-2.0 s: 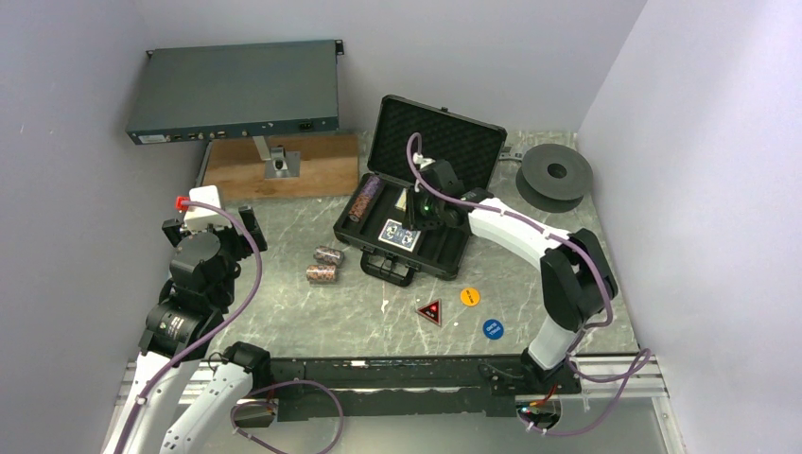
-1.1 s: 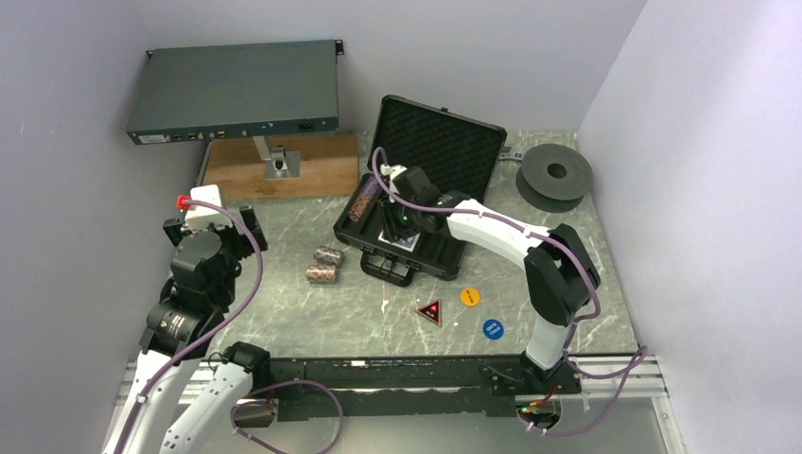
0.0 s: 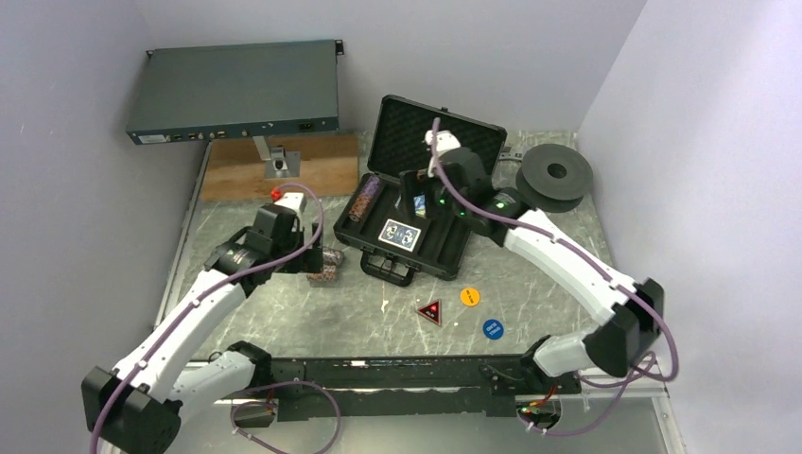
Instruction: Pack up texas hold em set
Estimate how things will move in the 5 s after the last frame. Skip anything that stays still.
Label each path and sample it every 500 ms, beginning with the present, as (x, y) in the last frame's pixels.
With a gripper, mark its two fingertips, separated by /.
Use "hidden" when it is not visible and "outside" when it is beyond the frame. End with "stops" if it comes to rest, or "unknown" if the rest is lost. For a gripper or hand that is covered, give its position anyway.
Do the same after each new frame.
orange poker chip stack: (322, 273) (322, 273) hidden hidden hidden (322, 273) hidden (361, 232) (367, 228) (374, 223) (376, 218)
robot's left gripper: (283, 258)/(321, 260) (295, 275)/(331, 277) (300, 275)/(335, 279) (304, 275)/(337, 278) (307, 273)/(336, 276) (308, 274)/(335, 276) (312, 261)/(339, 263) (341, 238)/(367, 234) (357, 233)/(381, 221) (366, 231)/(384, 213) (365, 228)/(387, 201)
robot's right gripper: (399, 208)/(434, 198) (412, 216)/(446, 205) (410, 221)/(443, 209) (409, 222)/(442, 209) (407, 223)/(440, 211) (407, 222)/(440, 210) (409, 220)/(442, 208) (421, 210)/(457, 201) stops

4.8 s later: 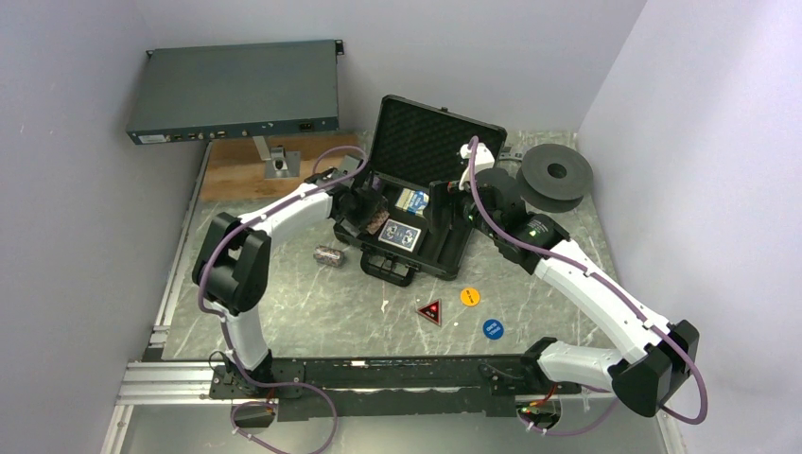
robot's left gripper: (367, 229)/(384, 210) (364, 227)/(386, 200) (330, 221)/(358, 200) (257, 233)/(296, 222) (225, 238)/(271, 235) stops
robot's right gripper: (425, 211)/(461, 202) (425, 211)/(461, 203) (417, 215)/(452, 206) (386, 233)/(415, 217) (361, 237)/(387, 216) (351, 233)/(367, 218) (352, 238)/(365, 227) (360, 235)/(373, 224) (368, 224)/(382, 214) (371, 216)/(385, 207) (371, 214)/(387, 204)

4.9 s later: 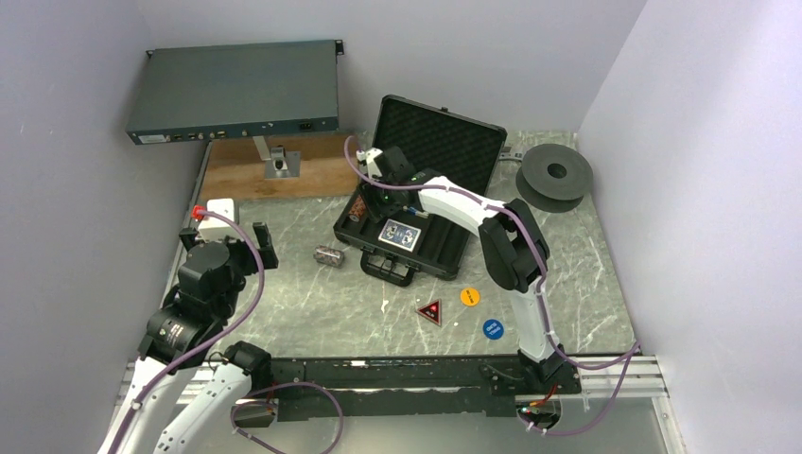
robot's left gripper: (223, 238)/(268, 234) (223, 238)/(268, 234) (212, 216)/(259, 211) (214, 224)/(260, 218) (182, 239)/(226, 221) (187, 238)/(231, 220) (196, 237)/(239, 221) (196, 236)/(240, 220) (196, 236)/(240, 221) (189, 239)/(233, 222) (186, 240)/(230, 222)
robot's right gripper: (371, 216)/(386, 207) (361, 208)/(381, 192) (336, 252)/(349, 226) (327, 266)/(337, 240) (325, 269)/(334, 244) (326, 269)/(334, 245) (329, 265)/(334, 250) (329, 267)/(335, 250) (329, 266)/(334, 253) (326, 265)/(334, 254) (320, 251)/(330, 241)

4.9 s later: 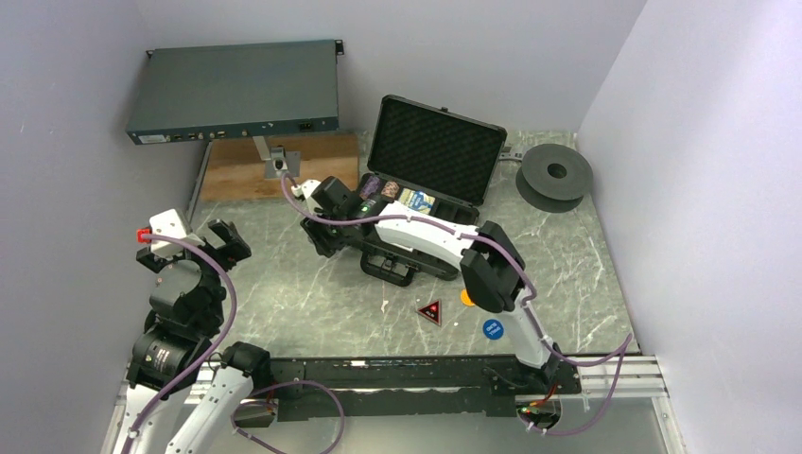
robot's right gripper: (319, 252)/(330, 242) (341, 233)/(355, 227) (358, 200)/(374, 200) (373, 208)/(387, 212) (372, 209)/(386, 215) (369, 214)/(382, 220) (363, 212)/(381, 222) (360, 210)/(382, 221) (368, 190)/(391, 199) (366, 202)/(372, 201) (363, 229)/(364, 229)

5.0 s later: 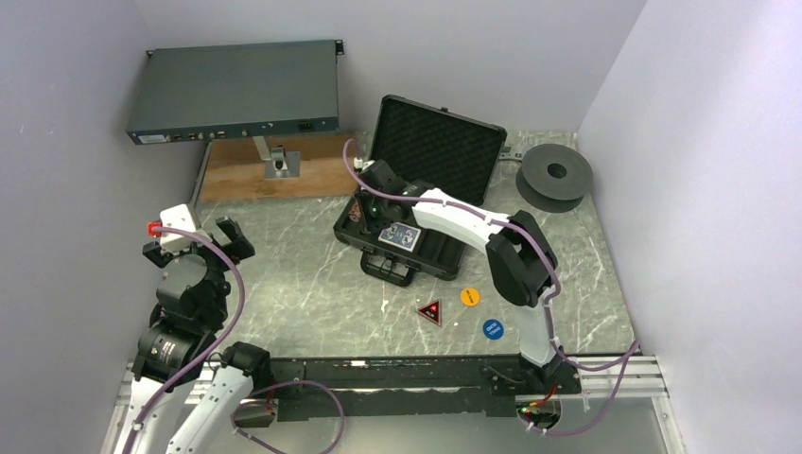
robot's left gripper: (189, 238)/(234, 222) (188, 238)/(233, 222) (188, 238)/(233, 221) (187, 238)/(233, 221) (194, 235)/(239, 220) (203, 232)/(248, 221) stops
robot's right gripper: (363, 230)/(364, 229) (367, 233)/(368, 233) (370, 225)/(370, 225) (368, 208)/(377, 205) (385, 194)/(403, 189) (428, 216)/(459, 211) (464, 247)/(500, 251) (467, 274)/(499, 281) (461, 279)/(490, 285) (461, 286)/(487, 291) (462, 288)/(486, 293)

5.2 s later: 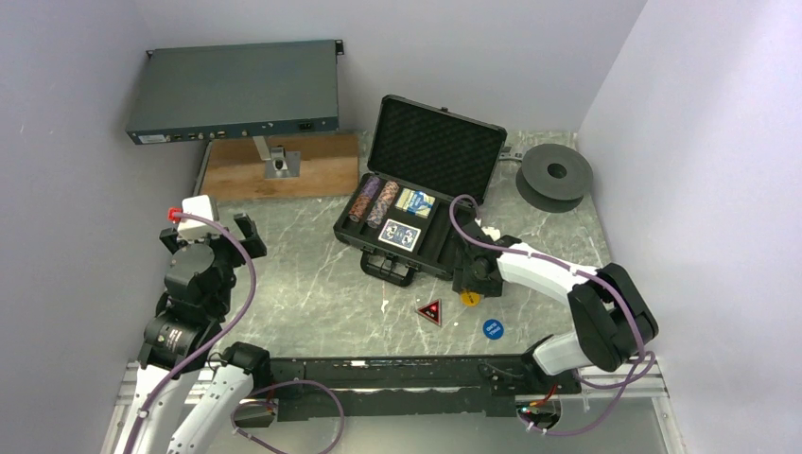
yellow blind button: (470, 297) (470, 297) (469, 297) (469, 297) (469, 297) (473, 292) (469, 277) (454, 249) (441, 227) (436, 223) (434, 229)
robot's right gripper: (461, 290)/(485, 294) (457, 295)/(480, 296) (459, 295)/(476, 296) (458, 296)/(475, 297) (461, 294)/(478, 295) (465, 287)/(482, 288) (462, 271)/(480, 271) (446, 242)/(463, 242) (433, 223)/(449, 225) (432, 210)/(446, 214) (441, 211)/(442, 211)

